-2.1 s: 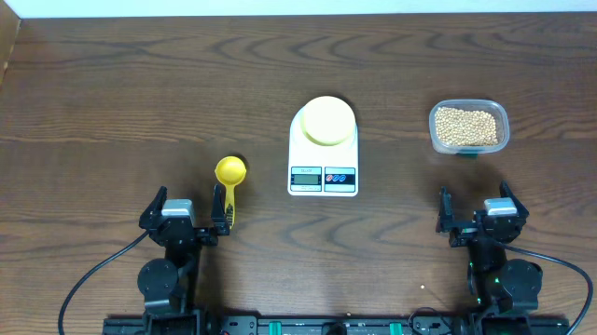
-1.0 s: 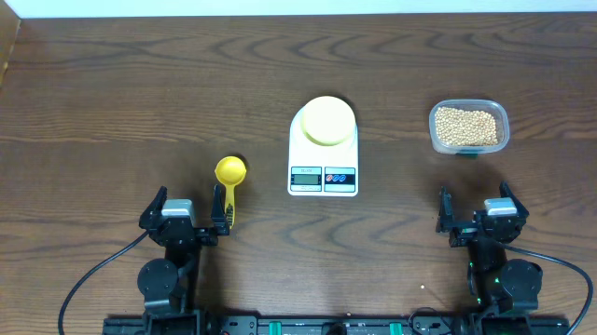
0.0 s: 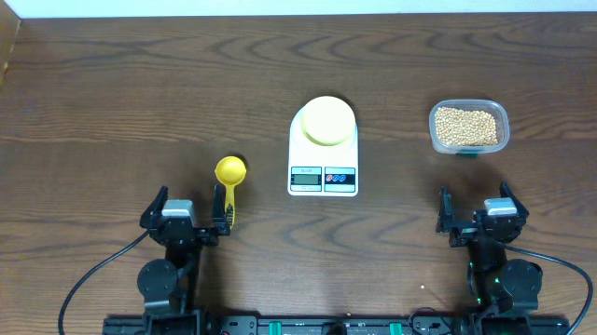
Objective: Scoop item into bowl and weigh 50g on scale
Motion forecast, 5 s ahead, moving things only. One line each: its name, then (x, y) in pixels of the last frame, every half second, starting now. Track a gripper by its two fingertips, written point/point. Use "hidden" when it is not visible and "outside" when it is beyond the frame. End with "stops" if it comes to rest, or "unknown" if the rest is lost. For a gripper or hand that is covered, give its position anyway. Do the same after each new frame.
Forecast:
robot's left gripper: (169, 185)/(219, 187) (181, 172)/(234, 187) (194, 183)/(239, 192) (199, 184)/(240, 182) (185, 208)/(226, 193) (200, 211)/(234, 198) (216, 194)/(243, 190) (227, 191)/(246, 188) (231, 193)/(244, 190) (234, 194)/(242, 191) (241, 194)/(243, 193)

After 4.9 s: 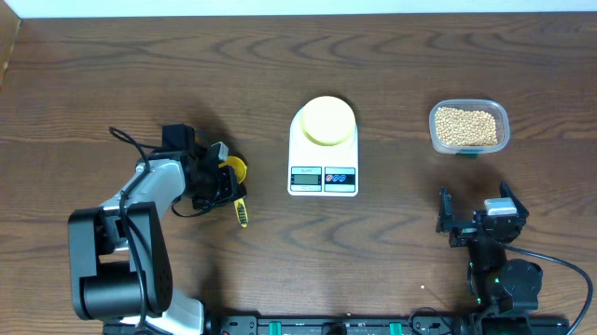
yellow measuring scoop: (235, 182) (236, 181) (235, 151) (234, 121) (232, 98) (236, 87) (248, 82) (260, 79) (283, 71) (299, 73) (307, 75)
robot's left gripper: (240, 194)/(242, 193) (245, 194)/(247, 193) (250, 162)/(251, 161) (245, 127)/(246, 127) (241, 104)/(241, 104) (239, 94)/(239, 93) (258, 88)/(258, 88) (269, 85)/(270, 84) (291, 76)/(291, 75) (315, 79)/(315, 78) (316, 79)/(316, 78)
robot's right gripper: (444, 188)/(497, 184) (444, 188)/(497, 184) (444, 188)/(497, 184) (444, 188)/(497, 184) (444, 188)/(497, 184) (440, 183)/(496, 174) (435, 178)/(497, 150) (389, 124)/(417, 83) (350, 104)/(361, 99) (325, 98)/(334, 111) (313, 108)/(319, 116)

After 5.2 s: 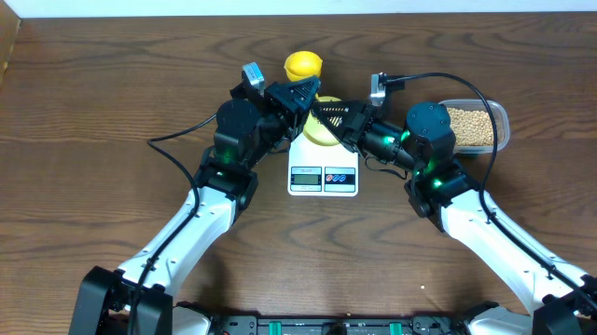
yellow measuring scoop: (307, 75) (308, 75) (308, 75) (310, 74) (312, 73) (311, 75) (308, 85) (303, 100) stops
robot's left gripper: (316, 79)/(317, 78) (319, 81)/(319, 80) (320, 81)/(320, 80) (320, 86)/(323, 77) (300, 78)/(307, 68) (293, 76)/(306, 71) (280, 82)/(291, 78) (281, 95)/(291, 90) (284, 96)/(293, 92) stops
robot's right gripper: (315, 107)/(319, 114) (315, 107)/(318, 111) (317, 108)/(318, 109) (317, 109)/(317, 109) (322, 113)/(322, 113) (324, 116)/(324, 116) (324, 127)/(324, 127) (325, 136)/(325, 136) stops

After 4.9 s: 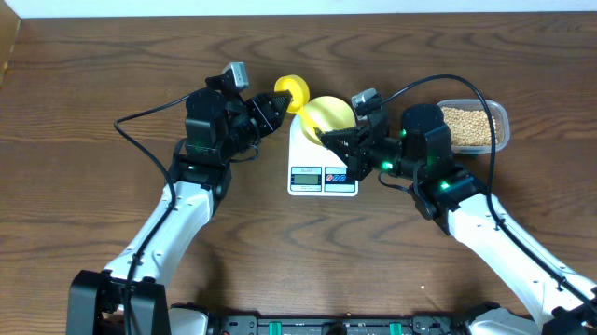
yellow measuring scoop: (298, 102) (298, 94) (297, 89) (301, 90) (308, 92) (308, 92) (307, 91) (307, 91) (307, 92) (308, 92) (314, 91)
robot's left gripper: (287, 94)/(289, 93) (288, 86)/(289, 86) (288, 85)/(289, 84) (291, 87)/(292, 86) (301, 90)/(301, 89) (301, 90)/(301, 89) (300, 90)/(301, 89) (300, 92)/(301, 91) (300, 92)/(301, 91) (300, 92)/(301, 91) (297, 101)/(304, 81)
robot's right gripper: (324, 138)/(324, 138) (313, 139)/(332, 125) (312, 124)/(327, 116) (317, 111)/(328, 107) (320, 110)/(326, 108) (322, 111)/(329, 109) (326, 109)/(332, 107) (325, 109)/(329, 107) (325, 111)/(329, 109) (327, 110)/(327, 110) (329, 107)/(329, 107)

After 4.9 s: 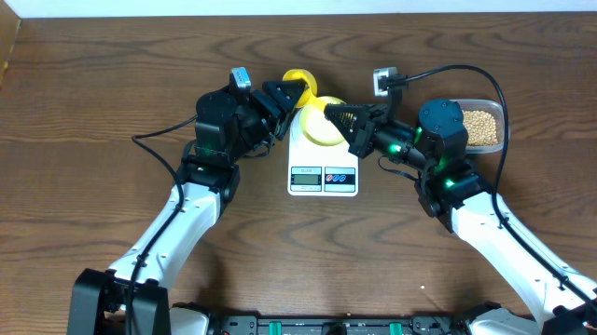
yellow measuring scoop: (308, 94) (355, 68) (387, 71) (431, 76) (455, 75) (465, 77) stops
robot's left gripper: (297, 100)/(304, 82) (295, 101)/(306, 81) (298, 97)/(320, 90) (245, 130)/(286, 126) (299, 135)/(301, 135) (316, 165)/(318, 165) (314, 169)/(315, 169) (334, 178)/(335, 178) (335, 178)/(336, 179) (333, 175)/(334, 176) (332, 171)/(333, 172)
robot's right gripper: (328, 109)/(328, 109) (370, 84)/(370, 84) (400, 95)/(400, 95) (440, 86)/(440, 86) (465, 84)/(465, 84) (471, 86)/(471, 86) stops

